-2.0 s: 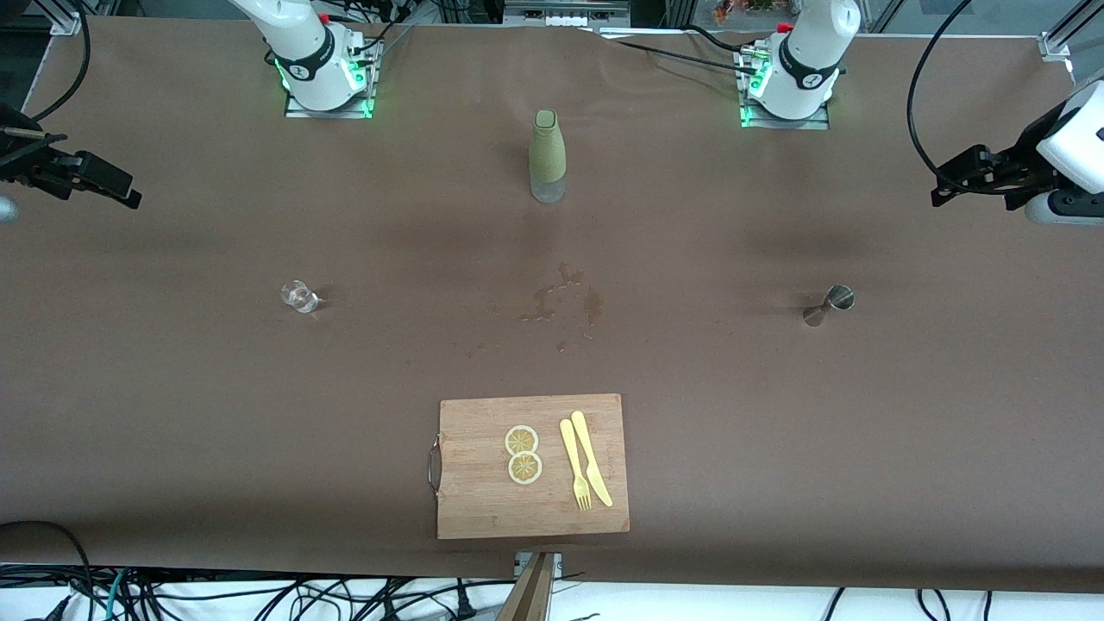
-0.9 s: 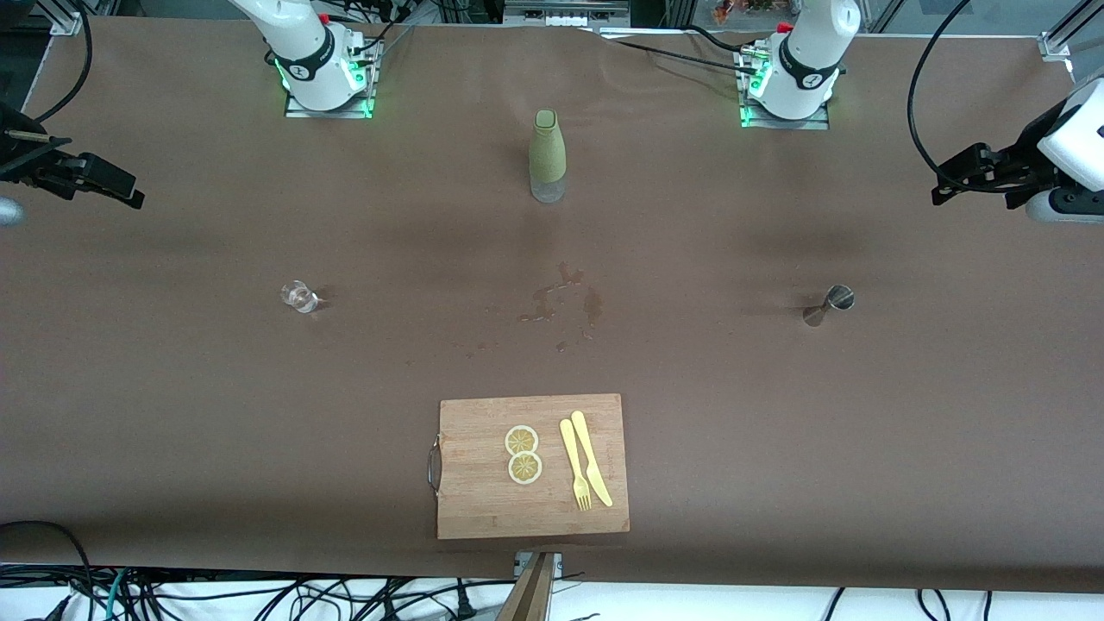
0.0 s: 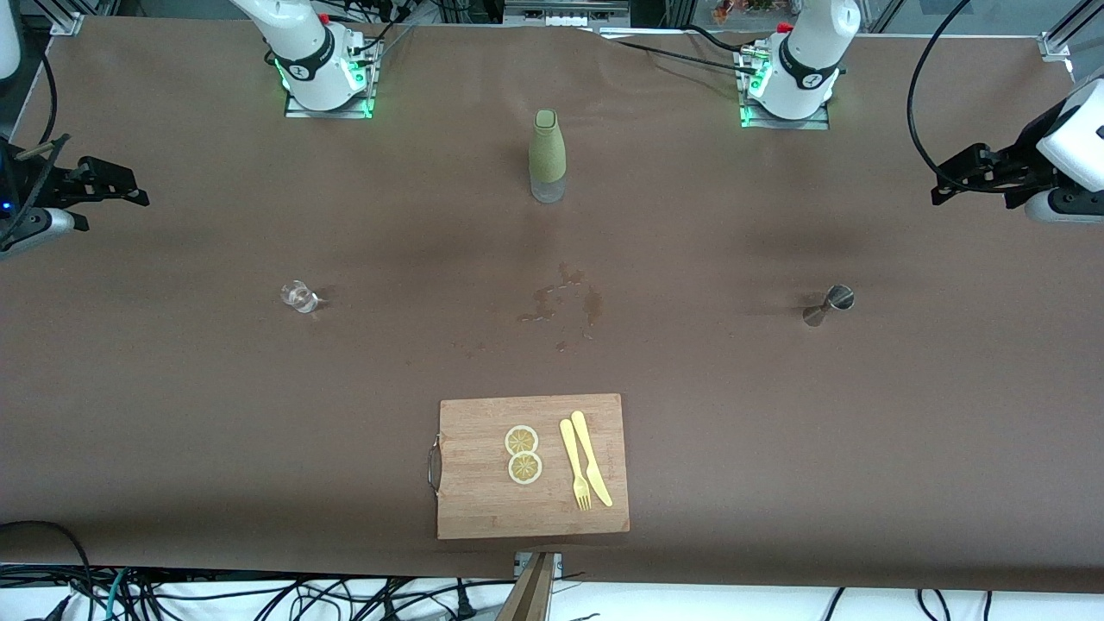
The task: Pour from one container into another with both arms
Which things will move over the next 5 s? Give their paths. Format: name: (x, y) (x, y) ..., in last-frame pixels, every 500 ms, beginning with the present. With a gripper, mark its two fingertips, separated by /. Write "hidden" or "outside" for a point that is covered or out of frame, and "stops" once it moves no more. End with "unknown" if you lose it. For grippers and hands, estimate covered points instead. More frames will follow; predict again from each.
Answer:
small clear glass: (300, 297) (300, 297) (300, 297) (300, 297) (300, 297) (300, 297) (299, 297) (294, 297) (298, 301) (324, 320) (348, 337)
robot's left gripper: (936, 197)/(1004, 200) (936, 197)/(1004, 200) (951, 205)/(1018, 215) (967, 237)/(1021, 263) (950, 252)/(982, 290) (908, 261)/(924, 306) (875, 280)/(892, 321) (827, 278)/(840, 320) (823, 282)/(836, 323) (821, 290)/(836, 328) (814, 292)/(826, 326)
robot's right gripper: (88, 223)/(143, 200) (117, 247)/(145, 204) (179, 277)/(187, 228) (232, 300)/(229, 252) (277, 313)/(273, 270) (306, 322)/(304, 281) (316, 314)/(313, 282) (319, 301)/(318, 291) (321, 300)/(320, 293) (340, 318)/(338, 311) (386, 337)/(385, 330)

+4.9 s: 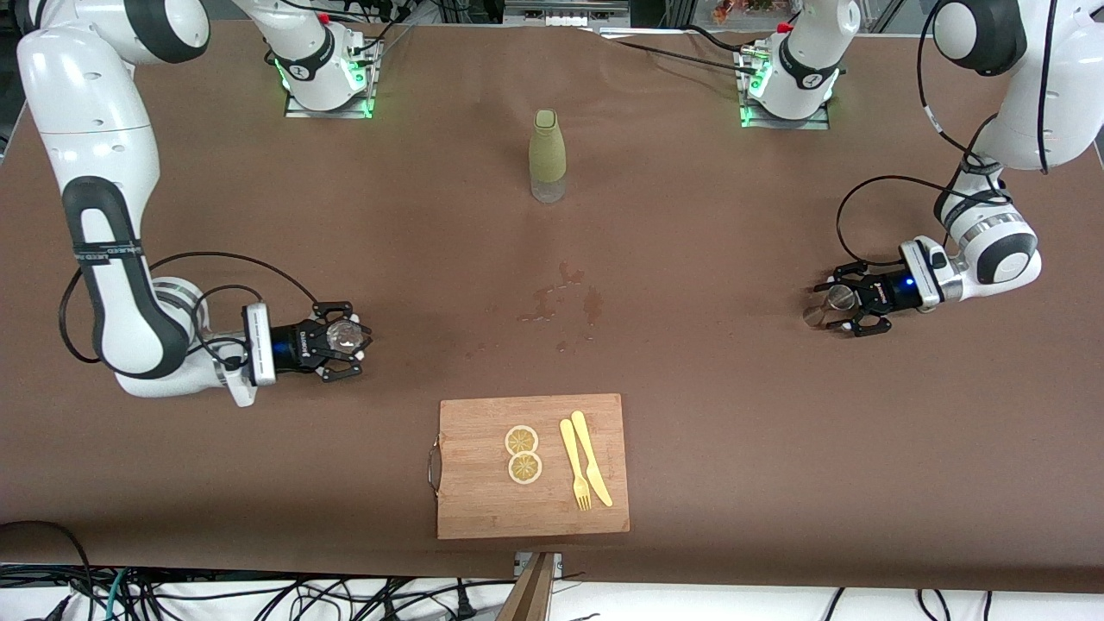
small clear glass: (347, 336) (353, 339) (347, 350) (346, 352) (356, 353) (397, 353) (439, 352) (474, 347) (490, 327) (501, 315) (510, 316)
metal jigger: (828, 305) (828, 305) (826, 304) (815, 305) (787, 306) (709, 310) (631, 313) (570, 316) (553, 319) (541, 321) (535, 319)
robot's left gripper: (815, 292)/(827, 326) (812, 297)/(820, 321) (813, 304)/(816, 314) (812, 303)/(815, 313) (785, 308)/(787, 318) (699, 312)/(699, 323) (612, 316)/(613, 327) (558, 317)/(561, 327) (536, 323)/(540, 333) (535, 325)/(539, 335) (527, 325)/(530, 335)
robot's right gripper: (381, 337)/(380, 330) (388, 339)/(387, 331) (381, 350)/(380, 342) (380, 349)/(378, 341) (384, 353)/(383, 344) (396, 356)/(395, 348) (456, 358)/(456, 349) (510, 357)/(510, 349) (521, 327)/(521, 319) (520, 331)/(520, 324) (529, 337)/(530, 330)

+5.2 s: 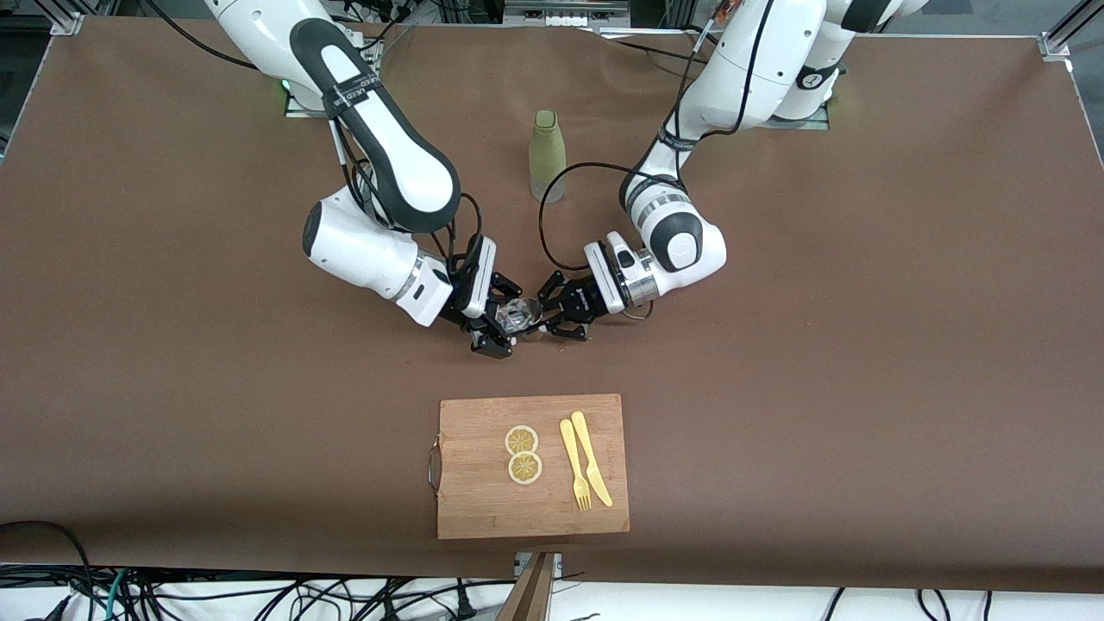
small clear glass: (516, 316) (508, 321) (510, 320) (513, 319) (514, 319) (514, 319) (505, 309) (419, 312) (342, 315) (334, 312) (326, 309)
metal jigger: (531, 317) (533, 319) (534, 321) (536, 322) (536, 323) (536, 323) (541, 326) (620, 315) (701, 300) (752, 279) (803, 257)
robot's left gripper: (521, 322)/(525, 332) (525, 325)/(529, 335) (526, 327)/(530, 337) (528, 328)/(532, 338) (527, 328)/(532, 338) (527, 328)/(532, 338) (532, 331)/(536, 341) (589, 320)/(591, 331) (700, 299)/(700, 309) (765, 276)/(765, 285) (794, 256)/(792, 265)
robot's right gripper: (529, 337)/(530, 330) (520, 343)/(521, 336) (519, 348)/(520, 342) (524, 347)/(525, 340) (524, 347)/(525, 340) (524, 347)/(525, 340) (526, 328)/(527, 320) (446, 328)/(446, 319) (364, 322)/(364, 313) (352, 317)/(352, 309) (348, 326)/(348, 294)

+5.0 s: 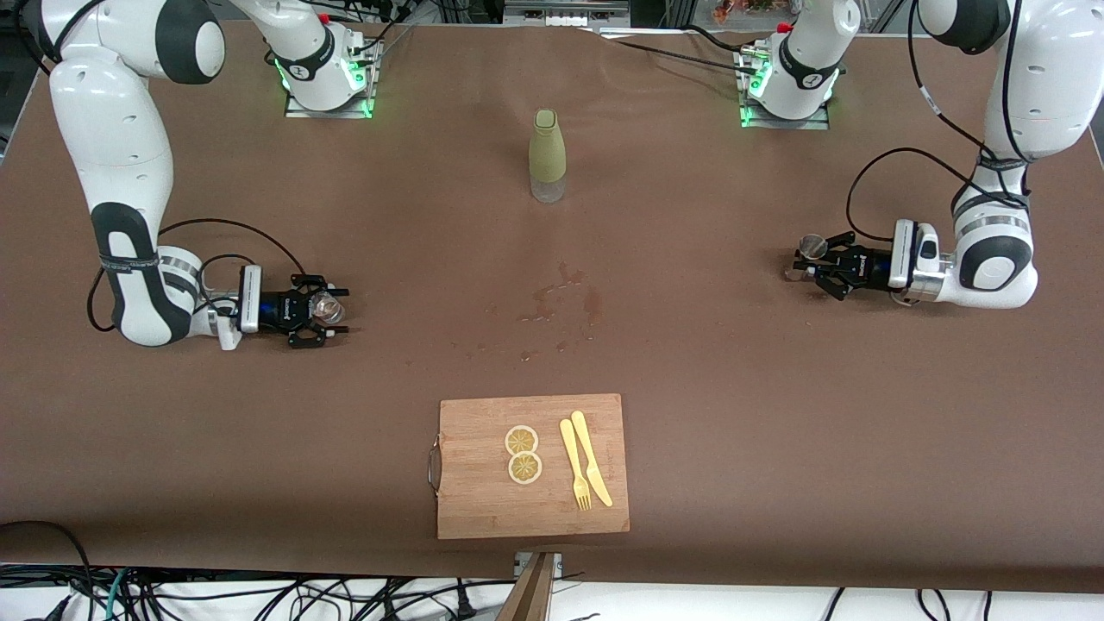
robot's left gripper: (794, 256)/(793, 265) (799, 257)/(797, 266) (803, 260)/(801, 270) (823, 250)/(818, 283) (889, 245)/(883, 287) (962, 235)/(967, 286) (976, 214)/(1010, 261) (945, 203)/(1003, 231) (921, 209)/(990, 214) (930, 227)/(1002, 231) (925, 234)/(994, 231)
robot's right gripper: (348, 326)/(348, 294) (297, 327)/(299, 284) (220, 324)/(225, 278) (163, 325)/(174, 276) (91, 283)/(125, 244) (68, 234)/(127, 217) (64, 202)/(129, 202) (71, 210)/(136, 214) (53, 207)/(122, 214) stops

